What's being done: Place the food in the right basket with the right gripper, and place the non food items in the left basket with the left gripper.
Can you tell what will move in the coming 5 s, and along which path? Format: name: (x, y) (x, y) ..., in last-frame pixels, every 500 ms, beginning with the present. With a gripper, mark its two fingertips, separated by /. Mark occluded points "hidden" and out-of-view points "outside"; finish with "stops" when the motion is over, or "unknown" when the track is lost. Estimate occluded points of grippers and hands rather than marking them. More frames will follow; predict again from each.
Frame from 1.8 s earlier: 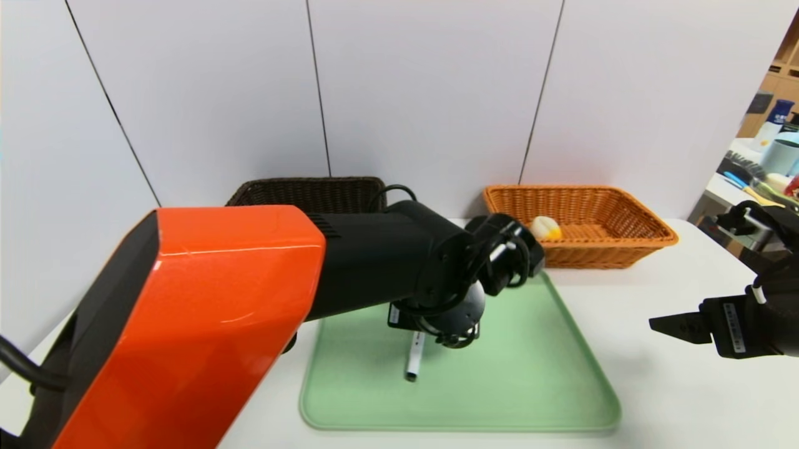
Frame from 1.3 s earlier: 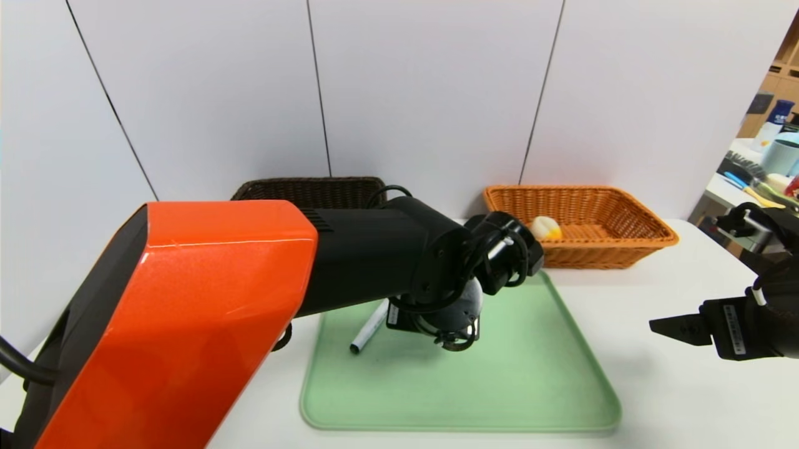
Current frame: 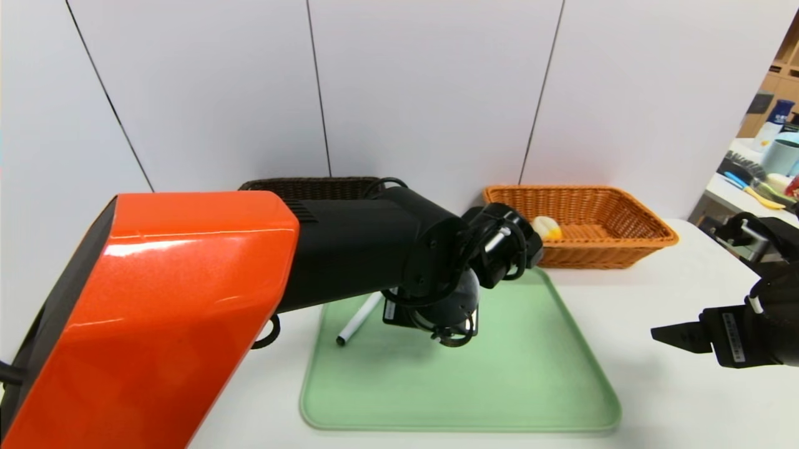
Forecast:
robot's left gripper: (427, 312)/(428, 312) (423, 310)/(425, 310) (418, 309)/(420, 309) (396, 298)/(398, 298) (373, 289)/(414, 296) (351, 290)/(408, 305) (343, 285)/(402, 306) (341, 292)/(397, 312) stops
robot's right gripper: (667, 345)/(746, 337) (670, 342)/(750, 333) (674, 341)/(755, 333) (677, 348)/(759, 340) (682, 363)/(764, 355) (684, 364)/(766, 356) (687, 363)/(770, 356) stops

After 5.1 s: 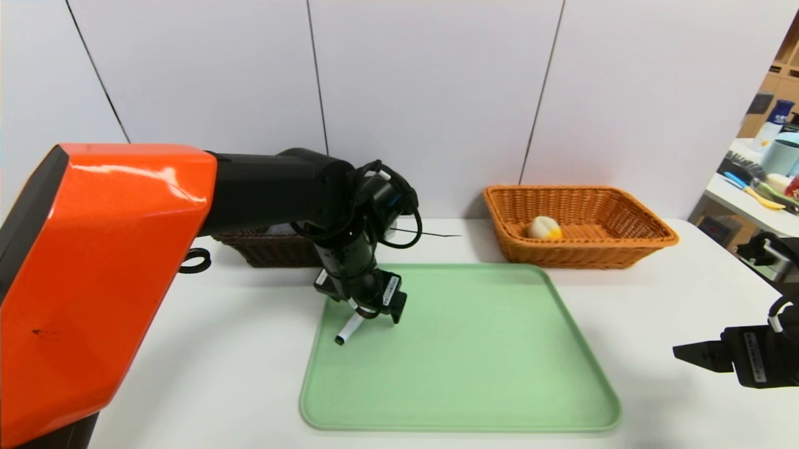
white marker pen: (365, 312) (365, 312) (365, 312) (365, 312) (365, 312) (365, 312) (366, 313) (368, 315) (378, 311) (406, 304) (406, 236)
robot's left gripper: (341, 297)/(396, 316) (342, 297)/(396, 316) (344, 299)/(398, 318) (347, 300)/(401, 318) (347, 302)/(401, 320) (348, 303)/(401, 321) (357, 304)/(391, 316) (371, 310)/(375, 311) (373, 307)/(378, 308) (404, 310)/(409, 312) (423, 244)/(429, 246)

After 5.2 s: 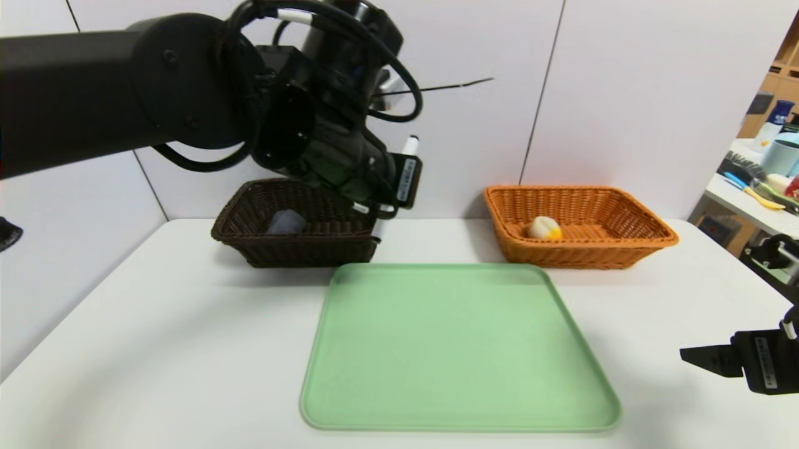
white marker pen: (395, 188) (320, 164) (313, 191) (318, 205) (325, 215) (331, 221) stops
robot's left gripper: (397, 193)/(402, 194) (319, 163)/(324, 164) (313, 190)/(317, 190) (320, 207)/(324, 208) (321, 213)/(325, 214) (309, 213)/(337, 216) (290, 185)/(333, 191) (228, 121)/(289, 134) (119, 163)/(207, 178) outside/(13, 222) outside
robot's right gripper: (698, 368)/(783, 362) (695, 340)/(779, 332) (697, 329)/(782, 322) (700, 337)/(786, 329) (699, 338)/(784, 330) (700, 338)/(785, 330) (701, 331)/(787, 324) (709, 296)/(797, 287) (748, 301)/outside outside outside

